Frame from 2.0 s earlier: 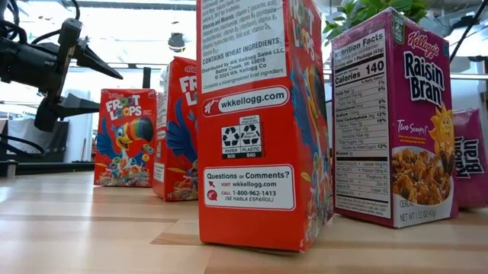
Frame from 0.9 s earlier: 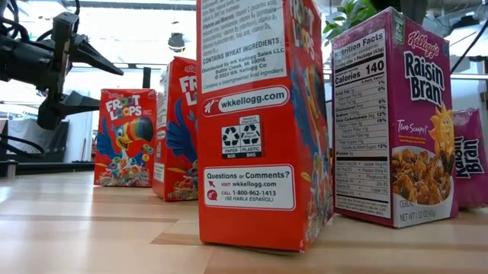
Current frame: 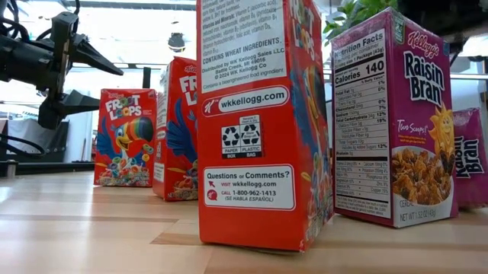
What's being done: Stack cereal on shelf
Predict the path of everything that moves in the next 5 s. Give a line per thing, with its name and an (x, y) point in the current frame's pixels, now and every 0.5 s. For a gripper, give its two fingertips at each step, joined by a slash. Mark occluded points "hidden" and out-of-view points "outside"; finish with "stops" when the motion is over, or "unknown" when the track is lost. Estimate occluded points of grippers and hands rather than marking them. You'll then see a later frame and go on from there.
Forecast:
purple Raisin Bran box: (462, 158) (464, 158) (464, 158) (460, 135) (343, 82) hidden hidden hidden hidden hidden hidden
right gripper: (423, 118)/(469, 118) (435, 133)/(457, 133) (436, 137)/(456, 137) (435, 113)/(457, 108) (329, 65)/(355, 61) (286, 88)/(309, 88) (278, 122)/(301, 122) (276, 127)/(306, 127) (272, 116)/(309, 116) (268, 100)/(306, 100) (264, 89)/(302, 89)

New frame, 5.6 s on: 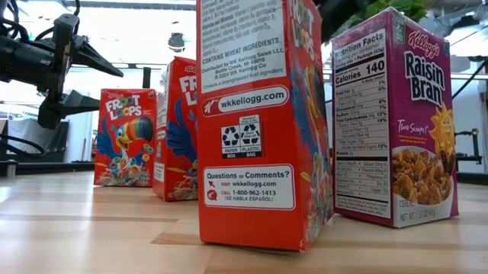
right gripper: (259, 76)/(297, 76) (267, 93)/(298, 93) (274, 110)/(299, 110) (267, 94)/(291, 94) (259, 77)/(283, 77) (252, 61)/(274, 61) (248, 74)/(269, 74) (244, 89)/(263, 89) (244, 97)/(263, 97) (243, 104)/(264, 104) (240, 106)/(267, 106)

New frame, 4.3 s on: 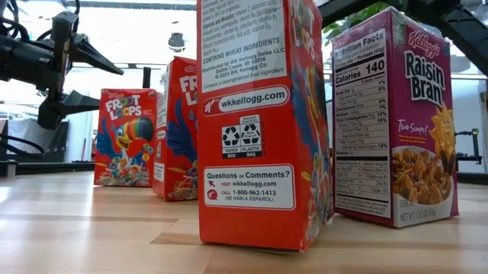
right gripper: (244, 103)/(263, 103) (241, 106)/(266, 106) (240, 104)/(267, 104) (240, 93)/(268, 93) (240, 88)/(271, 88) (240, 91)/(271, 91) (240, 91)/(271, 91) (246, 68)/(282, 68) (253, 41)/(297, 41) (299, 39)/(357, 31) (358, 45)/(433, 27)

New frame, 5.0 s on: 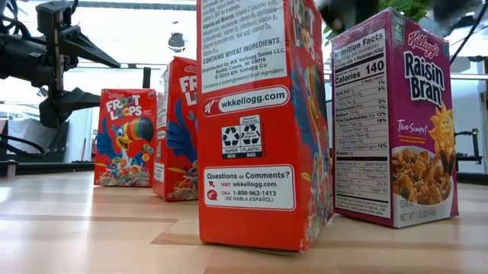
purple Raisin Bran box: (393, 122) (393, 122) (394, 119) (396, 107) (341, 95) hidden hidden hidden hidden hidden hidden
right gripper: (362, 46)/(438, 27) (362, 56)/(435, 34) (374, 61)/(422, 47) (374, 61)/(414, 49) (323, 61)/(353, 54) (277, 58)/(301, 56) (256, 54)/(279, 54) (246, 59)/(267, 59) stops

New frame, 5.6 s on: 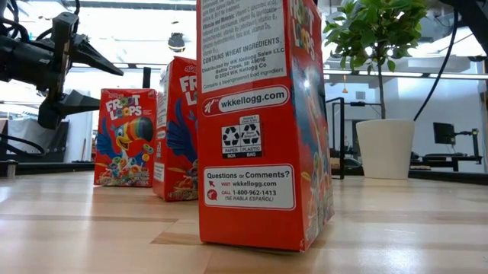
right gripper: (244, 61)/(265, 61) (234, 64)/(257, 64) (229, 67)/(252, 67) (227, 68)/(250, 68) (228, 68)/(251, 68) (229, 68)/(252, 68) (230, 67)/(253, 67) (229, 62)/(252, 62) (226, 61)/(249, 61) (228, 61)/(251, 61) (234, 55)/(257, 55)

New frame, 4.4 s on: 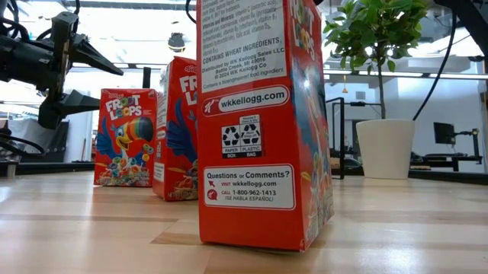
left gripper: (124, 74)/(109, 106) (124, 74)/(109, 106) (121, 69)/(111, 101) stops
right gripper: (227, 62)/(250, 62) (233, 57)/(255, 57) (242, 49)/(266, 49) (254, 47)/(281, 47) (265, 56)/(293, 53) (277, 65)/(305, 60) (286, 73)/(314, 65) (286, 74)/(315, 67) (281, 76)/(312, 69) (274, 78)/(307, 72) (268, 80)/(302, 76)

